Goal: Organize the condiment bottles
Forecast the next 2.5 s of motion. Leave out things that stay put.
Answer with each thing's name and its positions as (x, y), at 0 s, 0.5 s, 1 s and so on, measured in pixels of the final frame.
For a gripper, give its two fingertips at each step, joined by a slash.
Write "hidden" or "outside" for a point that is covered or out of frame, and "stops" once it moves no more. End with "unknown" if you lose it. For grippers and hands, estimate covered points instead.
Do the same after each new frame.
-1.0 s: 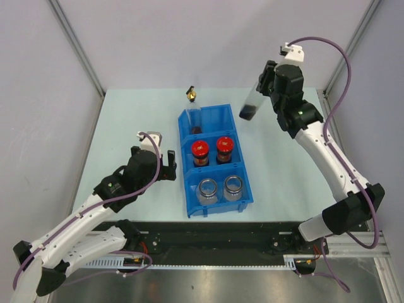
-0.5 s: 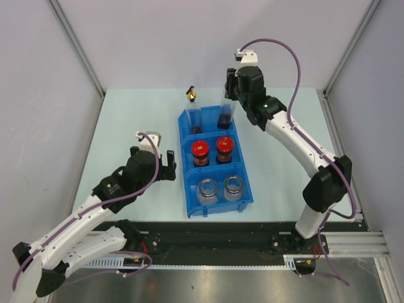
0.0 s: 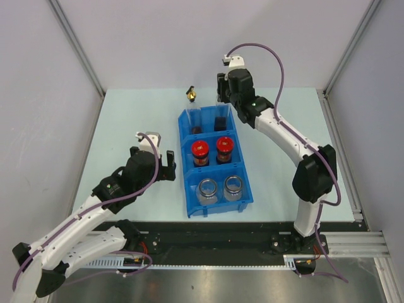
robot's right gripper: (219, 90)/(227, 88) (213, 96)/(221, 94) (206, 93)/(222, 90) (206, 94)/(228, 89) (231, 104)/(255, 102) (264, 147)/(289, 150)

